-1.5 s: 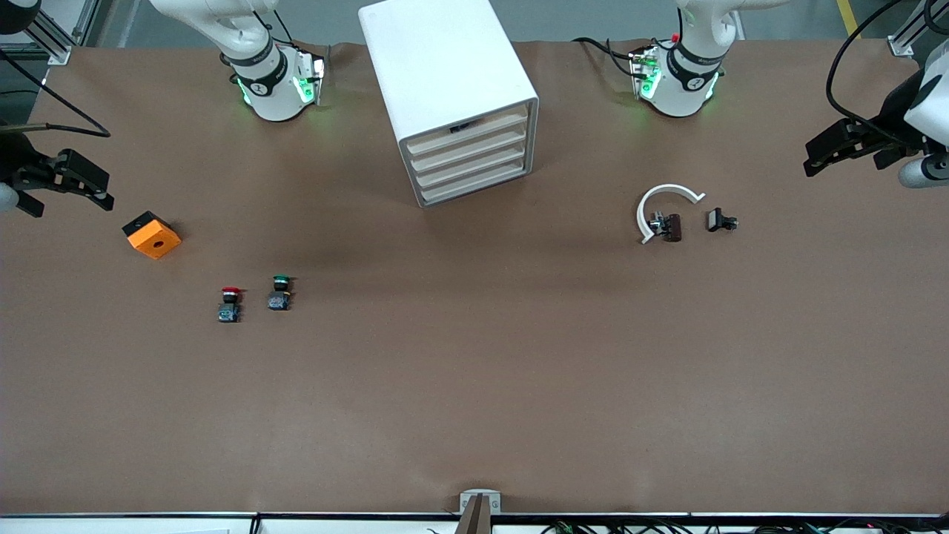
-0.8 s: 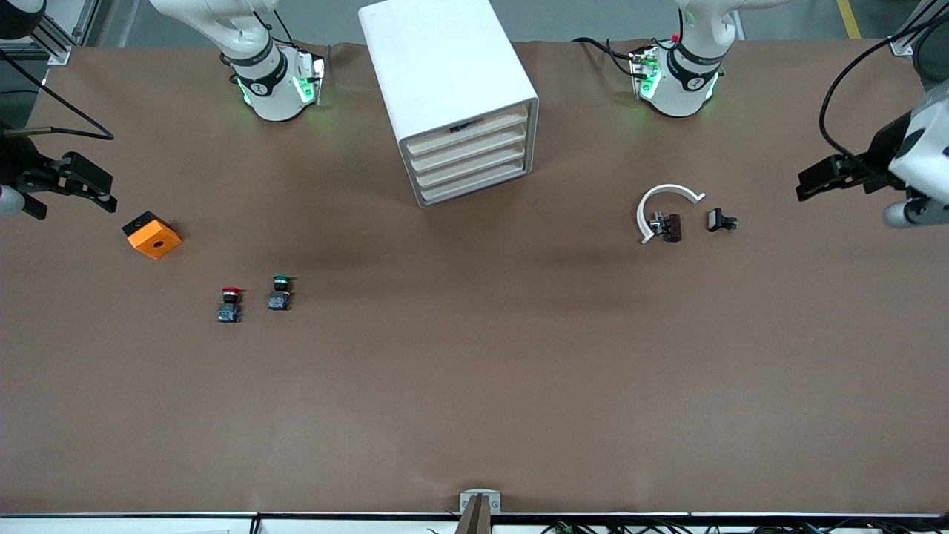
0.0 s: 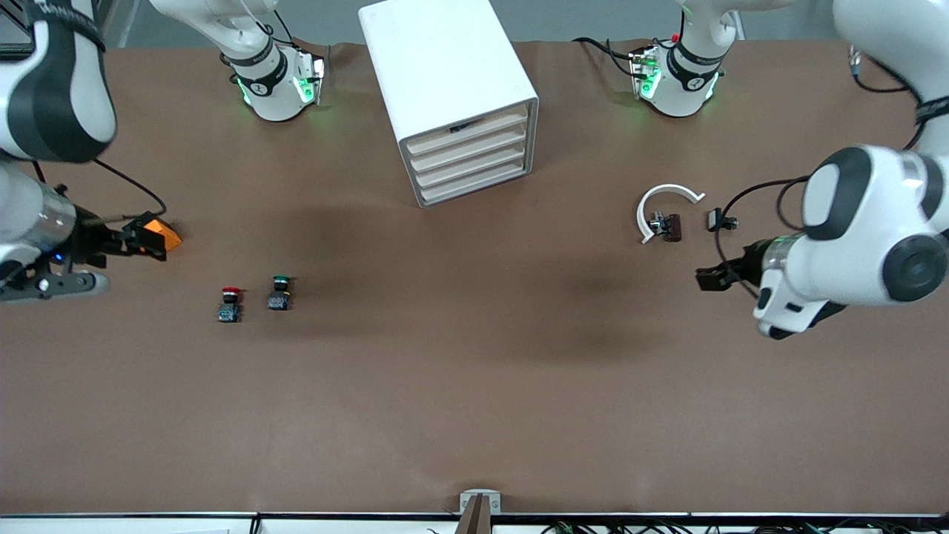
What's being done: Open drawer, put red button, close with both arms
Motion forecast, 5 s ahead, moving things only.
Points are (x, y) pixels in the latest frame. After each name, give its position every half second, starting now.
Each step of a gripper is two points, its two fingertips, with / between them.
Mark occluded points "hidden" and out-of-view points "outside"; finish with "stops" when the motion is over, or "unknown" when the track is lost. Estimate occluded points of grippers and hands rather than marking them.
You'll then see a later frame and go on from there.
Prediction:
red push button: (230, 304) (230, 304) (230, 304) (230, 304) (230, 304) (230, 304) (230, 304) (228, 306) (222, 304) (230, 286) (291, 246)
white cabinet drawer: (458, 116) (458, 116) (458, 116) (458, 116) (458, 116) (458, 116) (458, 116) (458, 116) (459, 117) (464, 131) (474, 154)
robot's left gripper: (700, 274)/(743, 252) (628, 279)/(657, 244) (573, 270)/(587, 231) (529, 244)/(529, 206) (496, 202)/(492, 179) (478, 182)/(474, 161) (472, 158)/(468, 138) (472, 156)/(469, 138) (469, 149)/(467, 140) (473, 165)/(472, 160) (492, 200)/(491, 195)
robot's right gripper: (107, 263)/(162, 256) (152, 312)/(201, 306) (180, 327)/(224, 320) (191, 323)/(232, 316) (199, 318)/(239, 311) (205, 312)/(243, 305) (214, 312)/(237, 309) (217, 313)/(234, 311) (209, 312)/(227, 310) (212, 296)/(231, 295) (254, 253)/(274, 257)

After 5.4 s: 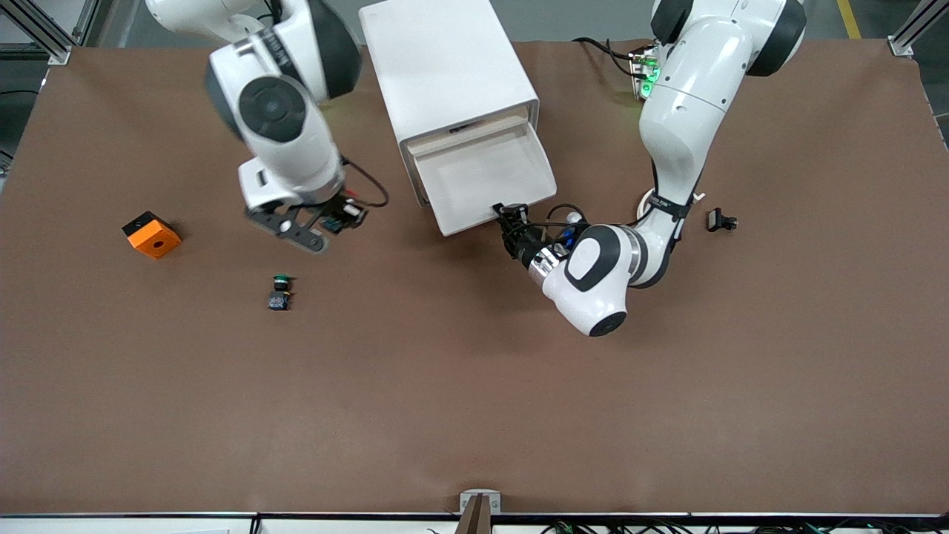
red push button: (341, 214) (437, 187) (470, 192) (489, 193) (495, 193) (494, 196) (494, 196) (494, 196) (494, 196) (494, 196) hidden
white cabinet drawer: (482, 172) (483, 178) (483, 178) (483, 178) (483, 178) (483, 178) (483, 178) (483, 178) (483, 178) (482, 174) (472, 150)
robot's left gripper: (495, 212)/(495, 205) (523, 270)/(522, 239) (601, 318)/(603, 271) (665, 328)/(671, 282) (686, 319)/(719, 283) (686, 308)/(730, 288) (625, 301)/(666, 288) (569, 285)/(608, 270) (515, 270)/(554, 256) (481, 241)/(519, 228) (465, 204)/(503, 193)
robot's right gripper: (327, 212)/(346, 222) (426, 184)/(439, 199) (464, 190)/(473, 206) (482, 184)/(489, 200) (483, 185)/(492, 204) (481, 178)/(498, 215) (423, 174)/(446, 216) (332, 166)/(371, 201) (206, 199)/(257, 211) (133, 212)/(186, 215) (130, 195)/(183, 194)

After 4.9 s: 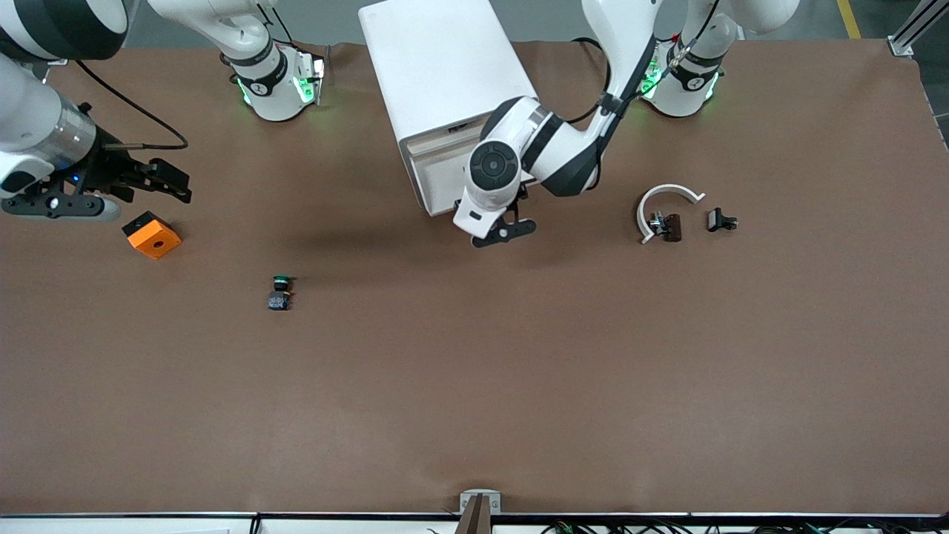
white cabinet drawer: (473, 153) (466, 134) (460, 119) stops
robot's left gripper: (469, 210)/(507, 199) (452, 185)/(488, 172) (447, 177)/(484, 165) (496, 251)/(533, 232) (616, 306)/(654, 280) (723, 291)/(764, 266) (761, 244)/(809, 224) (784, 213)/(839, 204) (796, 203)/(854, 197) (794, 188)/(853, 181) (793, 176)/(855, 170)
robot's right gripper: (134, 197)/(187, 197) (88, 196)/(145, 192) (37, 189)/(99, 189) (15, 194)/(77, 195) (24, 197)/(87, 197) (19, 198)/(82, 198) outside/(58, 199) stops

